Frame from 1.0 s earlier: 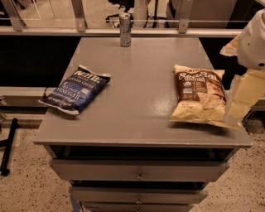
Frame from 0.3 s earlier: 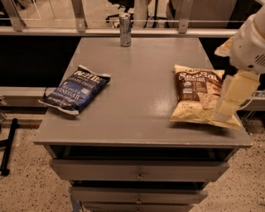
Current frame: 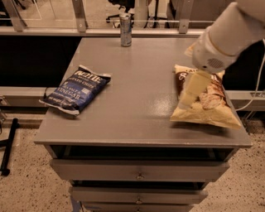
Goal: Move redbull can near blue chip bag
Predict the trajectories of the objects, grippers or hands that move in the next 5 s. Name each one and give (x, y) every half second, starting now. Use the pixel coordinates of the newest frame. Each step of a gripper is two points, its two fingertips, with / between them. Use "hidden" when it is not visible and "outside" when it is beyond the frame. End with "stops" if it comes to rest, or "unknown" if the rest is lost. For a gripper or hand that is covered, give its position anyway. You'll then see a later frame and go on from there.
Red Bull can: (125, 29) (125, 29) (125, 29) (125, 29) (125, 29) (125, 29) (125, 29) (125, 29) (125, 29) (124, 29) (120, 30)
robot gripper with yellow fingers: (182, 107)/(186, 53) (147, 91)/(159, 45) (122, 77)/(140, 34) (120, 76)/(139, 34) (119, 72)/(140, 33) (115, 59)/(136, 28) (113, 49)/(134, 24) (111, 43)/(132, 20) (108, 37)/(129, 17) (108, 32)/(122, 19) (107, 29)/(118, 19)

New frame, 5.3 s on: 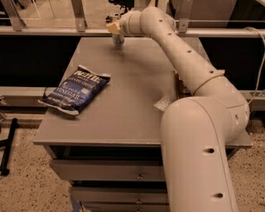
Red Bull can: (117, 30) (109, 34) (101, 41) (92, 47) (84, 52) (81, 55) (80, 57) stops
blue chip bag: (76, 90) (76, 90) (76, 90) (76, 90) (75, 91) (73, 93) stops
robot gripper with yellow fingers: (107, 27)/(116, 20) (99, 33)/(108, 25) (90, 39)/(100, 29) (80, 45)/(90, 34) (72, 51)/(82, 40) (69, 56)/(80, 43) (68, 59)/(79, 46) (68, 61)/(79, 47) (66, 73)/(83, 40) (86, 70)/(107, 36) (106, 60)/(130, 23)

